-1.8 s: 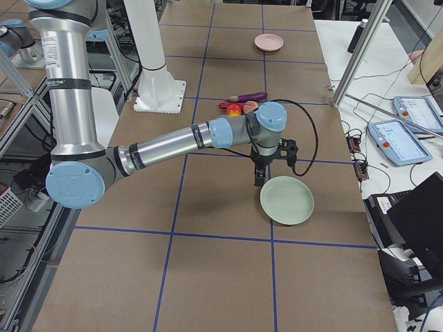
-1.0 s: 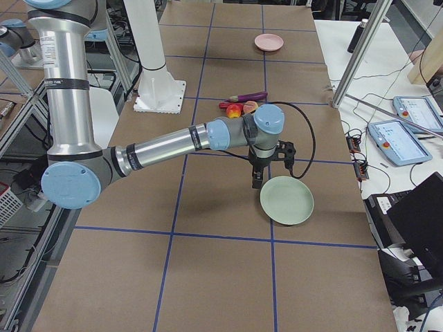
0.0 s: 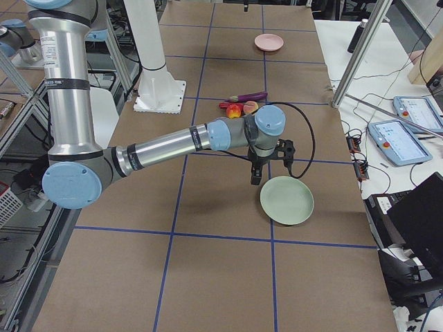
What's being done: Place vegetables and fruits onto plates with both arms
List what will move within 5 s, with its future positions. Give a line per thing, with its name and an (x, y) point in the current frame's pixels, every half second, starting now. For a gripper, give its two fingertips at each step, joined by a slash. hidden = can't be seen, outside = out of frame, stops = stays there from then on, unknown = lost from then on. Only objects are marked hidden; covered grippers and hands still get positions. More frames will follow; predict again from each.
robot's left gripper: (246, 12)/(245, 14) (248, 42)/(249, 46) (249, 74)/(251, 80) (250, 87)/(253, 95) (248, 93)/(251, 101) (247, 96)/(249, 103) (254, 93)/(256, 97) (254, 94)/(255, 94) (254, 90)/(257, 95) (253, 91)/(256, 98) (251, 94)/(254, 101)
robot's right gripper: (255, 160)/(254, 181) (253, 158)/(253, 179) (251, 154)/(252, 175) (251, 153)/(252, 173) (251, 154)/(252, 174) (251, 153)/(252, 173) (253, 150)/(254, 170) (253, 151)/(254, 171) stops

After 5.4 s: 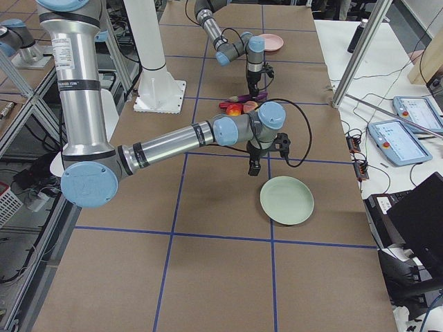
purple eggplant: (249, 98) (265, 74) (275, 52) (273, 37) stops
pink-yellow peach: (251, 109) hidden hidden (251, 109) (251, 109) (251, 109) (251, 109) (251, 109) (251, 109) (255, 107) (272, 116)
robot's left gripper: (252, 97)/(253, 101) (267, 79)/(269, 82) (278, 48)/(279, 51) (276, 37)/(277, 40) (274, 36)/(274, 40) (274, 33)/(274, 41) (274, 32)/(275, 40) (274, 32)/(275, 40) (274, 33)/(275, 40) (276, 32)/(278, 40) (274, 42)/(277, 49)
robot's right gripper: (250, 153)/(251, 173) (250, 147)/(252, 167) (255, 125)/(257, 143) (253, 100)/(252, 115) (253, 90)/(251, 104) (255, 94)/(253, 108) (255, 99)/(253, 113) (253, 103)/(251, 116) (253, 103)/(249, 116) (257, 100)/(254, 112) (273, 104)/(269, 116)

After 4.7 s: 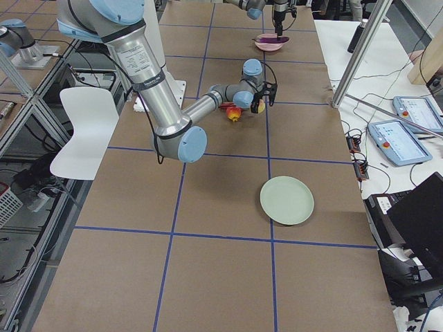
red chili pepper: (232, 106) (232, 106) (232, 106) (232, 106) (232, 106) (233, 105) (238, 104) (242, 102) (263, 68) (264, 59) (264, 50)
pink-yellow peach: (258, 106) (282, 123) (294, 149) (300, 181) (298, 200) (294, 209) (294, 208) (294, 207) (298, 199) stops
robot's left gripper: (276, 34)/(278, 41) (270, 52)/(273, 58) (256, 74)/(258, 80) (238, 89)/(237, 96) (226, 98)/(223, 105) (227, 102)/(223, 109) (230, 106)/(227, 110) (237, 103)/(235, 105) (258, 71)/(257, 73) (261, 48)/(262, 50) (259, 41)/(259, 43)
robot's right gripper: (261, 100)/(257, 112) (283, 112)/(280, 125) (305, 149)/(302, 163) (308, 180)/(305, 195) (305, 185)/(302, 202) (304, 184)/(301, 202) (304, 184)/(301, 202) (305, 182)/(302, 199) (303, 160)/(301, 178) (287, 128)/(284, 145) (272, 109)/(268, 125)

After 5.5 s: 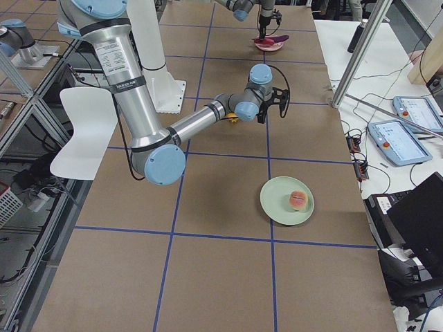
red-yellow pomegranate: (234, 114) (234, 114) (234, 114) (234, 114) (234, 114) (234, 114) (234, 113) (249, 122) (272, 137) (288, 154) (285, 174)
robot's left gripper: (261, 37)/(261, 42) (264, 30)/(265, 38) stops
robot's right gripper: (267, 105)/(263, 121) (263, 103)/(259, 119) (252, 101)/(246, 116) (243, 101)/(236, 115) (239, 104)/(233, 116) (238, 105)/(231, 118) (237, 107)/(231, 117) (243, 103)/(237, 114) (271, 115)/(266, 126) (293, 147)/(288, 159) (289, 167)/(283, 178)

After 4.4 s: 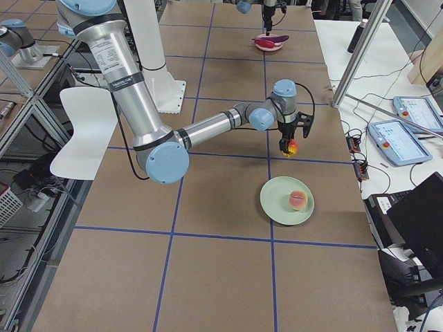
red-yellow pomegranate: (289, 148) (286, 169) (280, 182) (273, 190) (271, 192) stops
robot's left gripper: (265, 28)/(267, 36) (265, 28)/(267, 35) (265, 27)/(267, 34) (265, 25)/(268, 32) (269, 16)/(272, 22) (266, 8)/(266, 14) (264, 1)/(263, 7) outside/(261, 6) outside/(257, 3) outside/(253, 1) outside/(252, 1)
robot's right gripper: (291, 139)/(286, 151) (291, 163)/(285, 175) (284, 174)/(277, 186) (282, 178)/(275, 193) (285, 175)/(280, 192) (291, 173)/(291, 193) (289, 182)/(290, 204) (280, 191)/(282, 214) (269, 197)/(272, 220) (267, 187)/(269, 210) (266, 186)/(269, 208)

